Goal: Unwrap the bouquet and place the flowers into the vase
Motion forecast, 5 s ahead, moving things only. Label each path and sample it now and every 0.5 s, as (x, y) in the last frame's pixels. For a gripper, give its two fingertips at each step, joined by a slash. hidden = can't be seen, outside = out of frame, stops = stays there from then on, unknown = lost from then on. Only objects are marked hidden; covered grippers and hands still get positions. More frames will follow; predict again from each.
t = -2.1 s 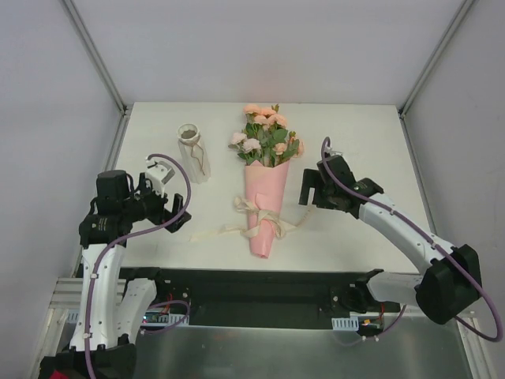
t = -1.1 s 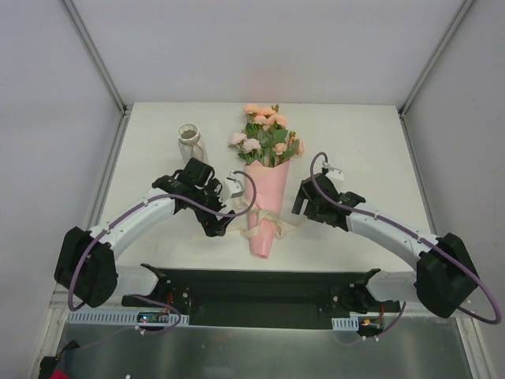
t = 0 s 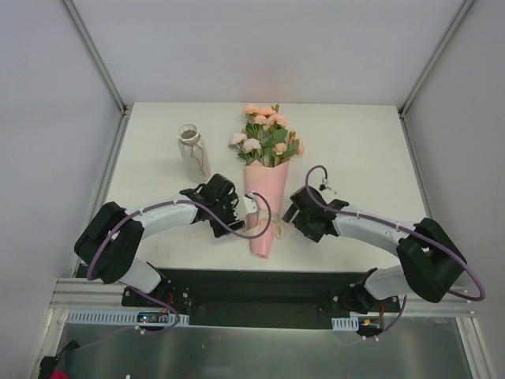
cream ribbon: (258, 222) (258, 222) (258, 222) (265, 213) (271, 214) (268, 223) (272, 223) stops
robot's left gripper: (224, 216)/(228, 232) (225, 216)/(227, 222) (223, 216)/(223, 218) (217, 208)/(217, 208) (171, 186)/(171, 187) (129, 183)/(156, 193) (145, 181)/(170, 190) (147, 185)/(173, 193) (148, 187)/(173, 195) (148, 188)/(174, 196) (149, 191)/(174, 199)
robot's right gripper: (286, 220)/(305, 233) (291, 222)/(297, 227) (294, 223)/(294, 223) (319, 213)/(319, 213) (374, 198)/(374, 198) (382, 183)/(398, 206) (277, 217)/(303, 202) (248, 254)/(260, 228) (249, 254)/(260, 229) (255, 252)/(267, 230) (257, 236)/(270, 222)

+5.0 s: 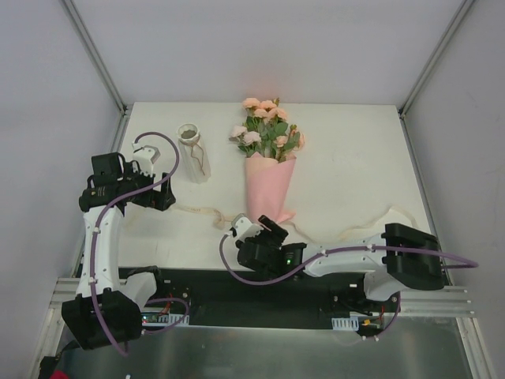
cream ribbon: (272, 222) (272, 222) (272, 222) (272, 222) (272, 222) (279, 226) (284, 230) stops
pink wrapping paper: (268, 197) (266, 196) (264, 196) (266, 195) (267, 191) (257, 198) (253, 206) (261, 207) (268, 208) stops
robot's left gripper: (149, 191)/(174, 199) (150, 190)/(175, 198) (150, 191)/(175, 199) (150, 190)/(175, 199) (150, 190)/(175, 199) (150, 190)/(175, 198) (153, 187)/(177, 196) (201, 185)/(218, 200) (216, 179)/(232, 193) (225, 179)/(235, 188) (230, 183)/(237, 190)
robot's right gripper: (257, 235)/(271, 221) (264, 238)/(282, 223) (258, 246)/(276, 227) (251, 232)/(269, 217) (258, 213)/(281, 203) (287, 215)/(318, 214) (348, 184)/(373, 200) (337, 178)/(368, 188) (321, 154)/(347, 159) (316, 151)/(337, 155) (319, 149)/(339, 153)

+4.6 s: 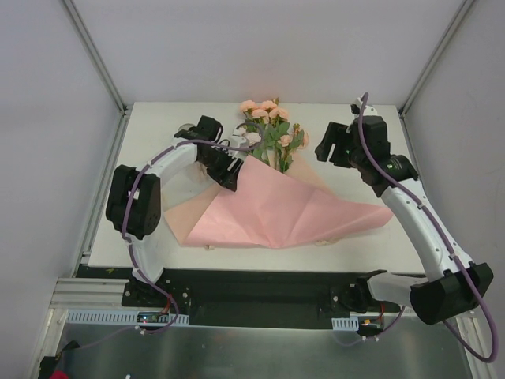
robot's left gripper: (228, 181)/(236, 189) (231, 185)/(236, 189) (236, 189)/(236, 190) (236, 185)/(236, 185) (241, 181)/(242, 182) (238, 180)/(249, 203) (236, 164)/(251, 181) (238, 170)/(251, 186) (237, 174)/(246, 185) (242, 177)/(244, 179) (246, 179)/(247, 179)
robot's right gripper: (317, 150)/(338, 154) (320, 149)/(339, 153) (323, 152)/(342, 156) (325, 153)/(342, 157) (326, 152)/(343, 156) (321, 159)/(337, 163) (322, 161)/(338, 165) (321, 159)/(337, 163) stops

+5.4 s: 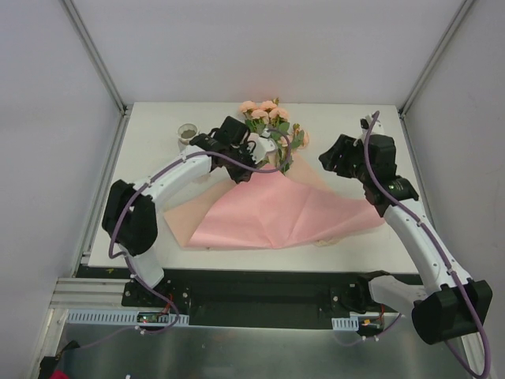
pink wrapping paper: (270, 210) (273, 217) (271, 231) (258, 248) (254, 257) stops
peach rose stem: (285, 171) (283, 172) (280, 174) (278, 175) (278, 175) (278, 175) (280, 171) (275, 129) (238, 67) (200, 51) (199, 56)
robot's left gripper: (250, 179)/(250, 180) (248, 213)/(249, 213) (229, 266)/(221, 278) (232, 241)/(211, 277) (189, 161)/(204, 188) (153, 160)/(178, 173) (154, 174)/(179, 183) (145, 178)/(172, 184) (140, 183)/(166, 184) (142, 191)/(168, 190) (143, 190)/(169, 190)
robot's right gripper: (321, 156)/(335, 160) (324, 143)/(338, 146) (317, 161)/(330, 163) (296, 166)/(315, 167) (277, 172)/(293, 174) (269, 171)/(282, 174) (277, 176)/(279, 177) (283, 145)/(284, 145) (216, 77)/(217, 77) (190, 50)/(191, 50) (189, 52)/(189, 51)

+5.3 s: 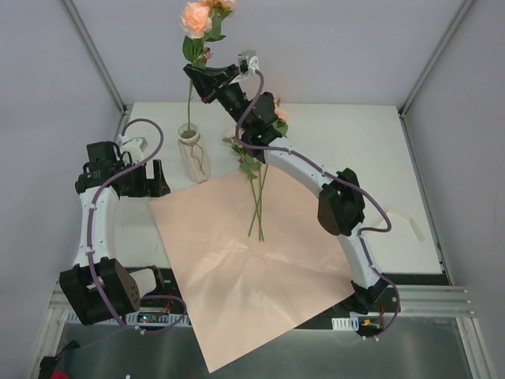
peach rose stem: (198, 59) (205, 93) (202, 106) (191, 103) (168, 112) (154, 114) stops
white ribbed vase: (194, 154) (200, 161) (203, 165) (197, 162) (188, 161) stops
robot's right gripper: (186, 66)/(187, 66) (188, 115)/(192, 112) (177, 103)/(188, 94) (179, 109)/(184, 105) (159, 122)/(172, 113) (172, 136)/(188, 124) (235, 120)/(257, 116) (258, 166)/(276, 165) (265, 165)/(275, 164) (258, 163)/(269, 163) (255, 164)/(263, 164)

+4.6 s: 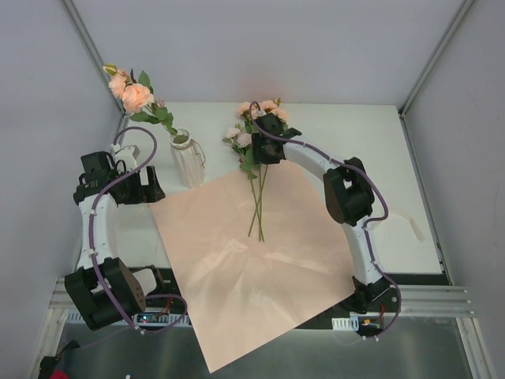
peach rose stem: (256, 155) (257, 155) (258, 155) (259, 138) (255, 86) (228, 45) (204, 28) (194, 32) (189, 44) (184, 73) (196, 84)
robot's right gripper: (256, 163)/(266, 162) (256, 163)/(265, 163) (259, 159)/(264, 159) (260, 158)/(260, 158) (261, 93)/(261, 93) (208, 44)/(208, 43) (190, 39)/(191, 39) (190, 34)/(190, 34) (183, 59)/(183, 59) (174, 113)/(180, 108) (194, 128)/(207, 118)

